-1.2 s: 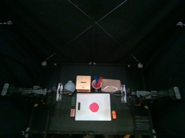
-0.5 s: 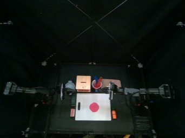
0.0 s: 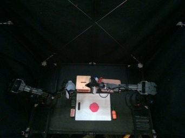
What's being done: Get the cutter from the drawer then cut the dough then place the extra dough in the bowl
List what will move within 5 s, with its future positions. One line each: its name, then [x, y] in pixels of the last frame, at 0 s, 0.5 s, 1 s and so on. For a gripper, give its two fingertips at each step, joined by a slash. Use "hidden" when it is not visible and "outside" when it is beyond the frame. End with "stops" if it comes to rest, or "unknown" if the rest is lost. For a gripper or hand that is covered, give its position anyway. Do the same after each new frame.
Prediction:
wooden drawer with red front: [84, 86] [84, 86] [84, 86] [84, 86] [84, 86] [84, 86] [84, 86] [83, 86] [83, 87] [83, 88] [83, 90]
left gripper: [77, 91]/[77, 92] [80, 92]/[80, 93] [82, 92]/[82, 93] [83, 91]/[84, 93] [83, 90]/[85, 93] [83, 90]/[86, 93] [83, 91]/[86, 93] [84, 92]/[85, 93] [84, 93]/[84, 94] [84, 94]/[84, 95] [84, 96]/[84, 97]

